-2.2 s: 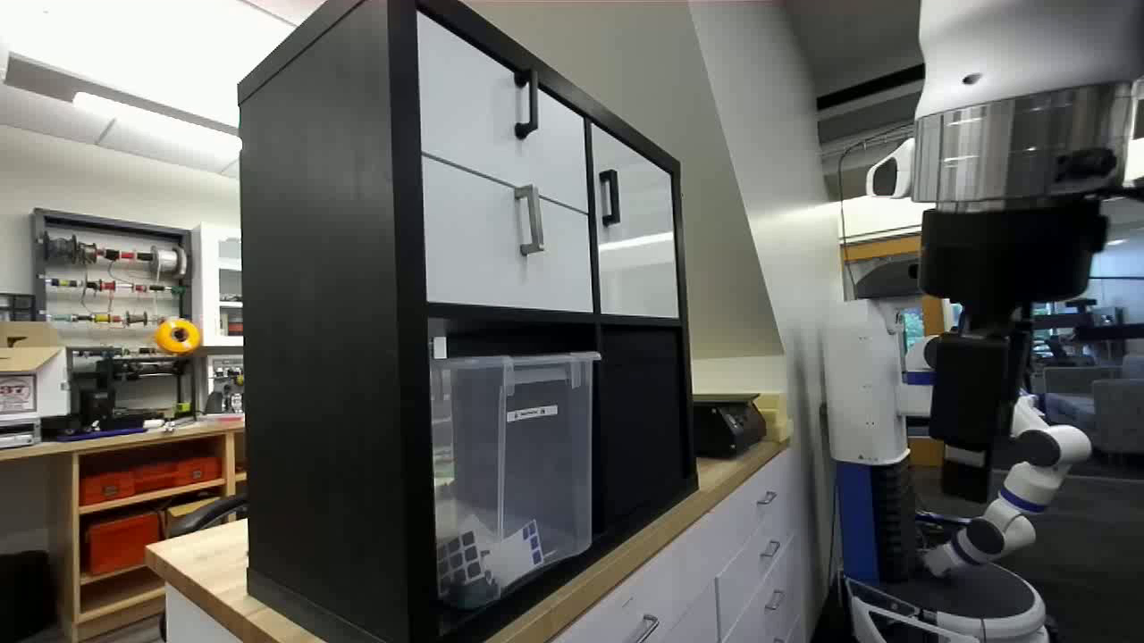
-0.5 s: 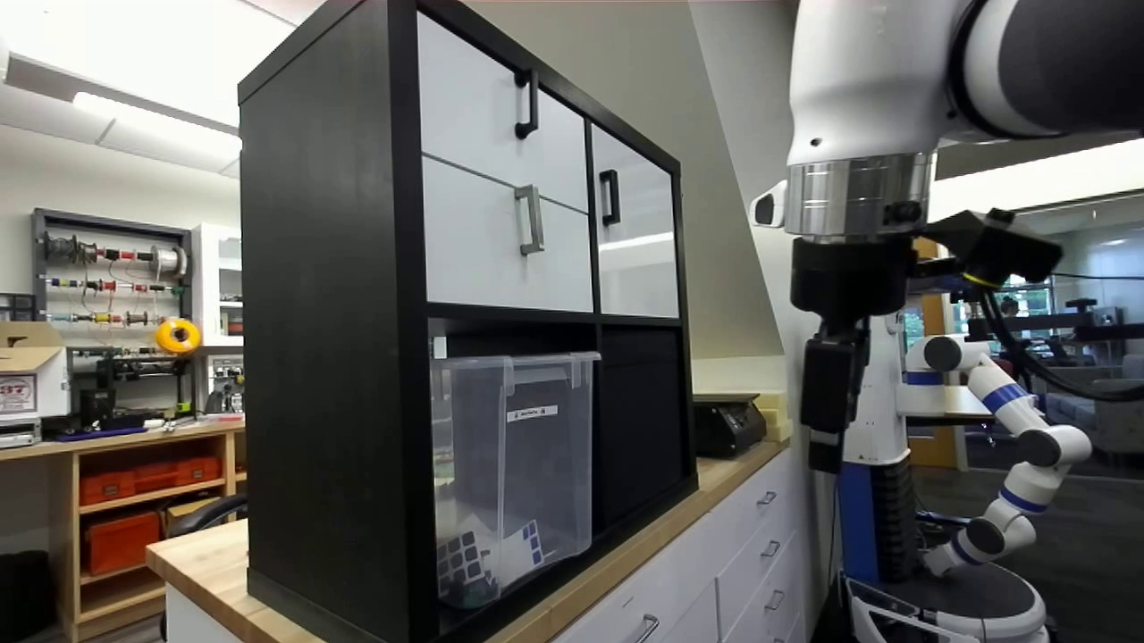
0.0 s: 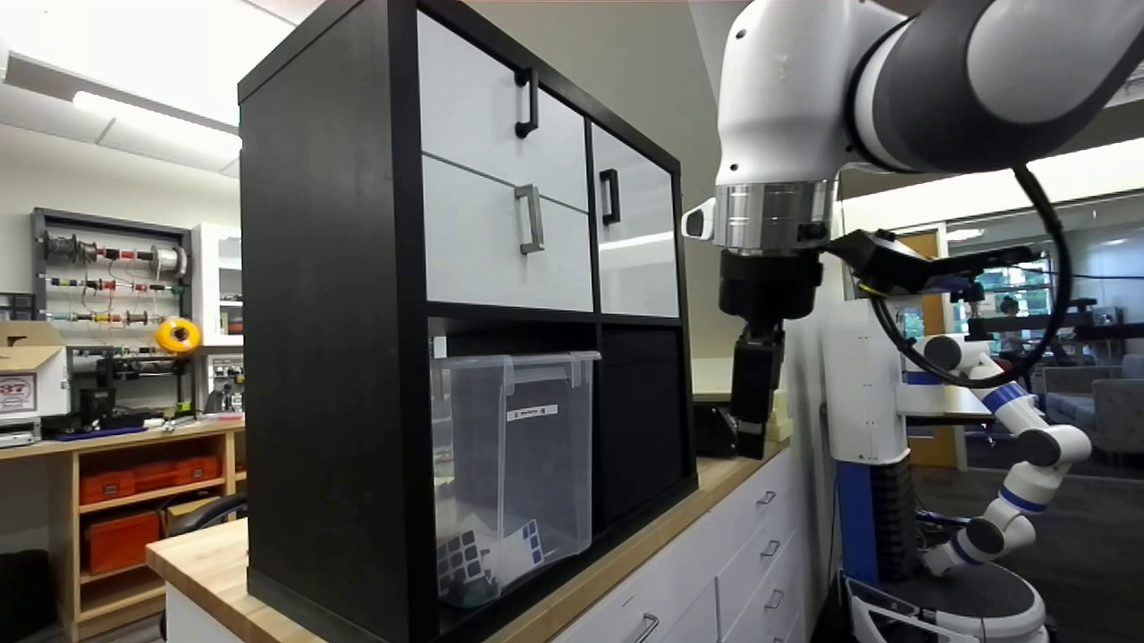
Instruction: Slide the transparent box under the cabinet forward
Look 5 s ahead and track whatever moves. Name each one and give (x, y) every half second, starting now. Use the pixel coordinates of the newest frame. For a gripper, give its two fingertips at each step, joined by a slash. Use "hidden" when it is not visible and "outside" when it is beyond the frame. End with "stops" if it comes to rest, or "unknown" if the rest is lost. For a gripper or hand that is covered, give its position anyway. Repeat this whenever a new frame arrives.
gripper: (758, 412)/(749, 454) (730, 414)/(722, 456) (730, 415)/(722, 456) (723, 419)/(714, 461) (688, 418)/(676, 459) (637, 396)/(631, 434) (590, 363)/(595, 401) (560, 335)/(570, 378) (544, 323)/(559, 372) (544, 321)/(565, 373) (527, 333)/(546, 385)

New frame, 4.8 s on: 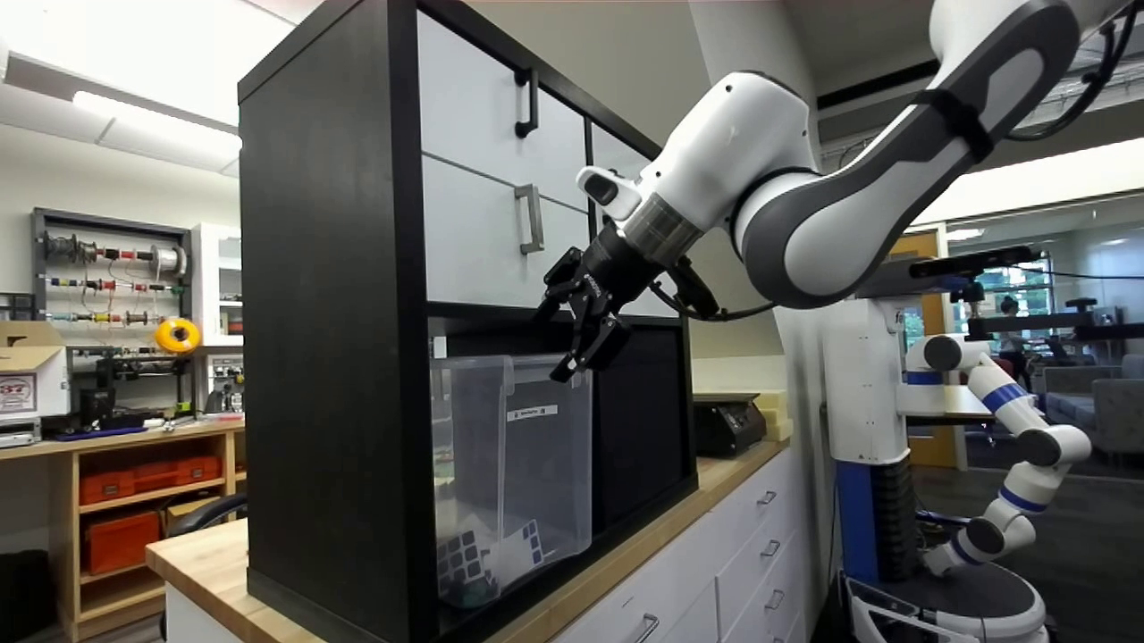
transparent plastic box: (500, 472) (500, 472) (500, 472) (500, 472) (506, 473) (513, 475) (533, 481) (547, 486) stops
gripper: (535, 326)/(555, 378) (516, 342)/(533, 393) (504, 358)/(519, 407) (497, 374)/(505, 401) (498, 374)/(506, 402) (521, 374)/(532, 402) (568, 371)/(583, 400) (603, 358)/(629, 399) (619, 340)/(656, 396) (640, 318)/(672, 361) (692, 299)/(718, 325)

